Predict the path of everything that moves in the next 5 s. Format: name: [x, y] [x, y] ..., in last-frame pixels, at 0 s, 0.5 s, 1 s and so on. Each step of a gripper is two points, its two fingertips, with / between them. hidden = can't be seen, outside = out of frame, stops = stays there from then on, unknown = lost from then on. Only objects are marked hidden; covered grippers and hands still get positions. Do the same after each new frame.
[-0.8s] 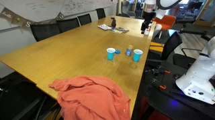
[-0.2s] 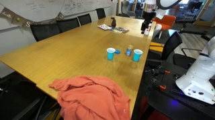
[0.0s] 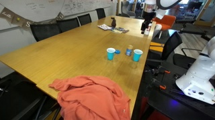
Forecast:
gripper: [146, 28]/[142, 33] [138, 32]/[135, 37] [127, 38]/[125, 42] [121, 43]/[120, 46] [121, 44]/[119, 47] [117, 47]/[115, 51] [113, 50]/[111, 54] [111, 51]/[110, 55] [110, 54]/[109, 56] [109, 53]/[109, 54] [113, 54]/[113, 54]

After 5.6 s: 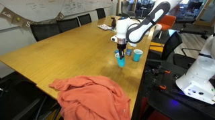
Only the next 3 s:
blue plastic cup: [121, 60] [118, 63] [116, 68] [116, 70] [117, 72] stops
gripper: [120, 59]/[121, 59] [119, 63]/[119, 63] [118, 67]/[119, 68] [119, 69]/[119, 70] [117, 68]/[121, 72] [116, 60]/[123, 66] [121, 49]/[127, 54]

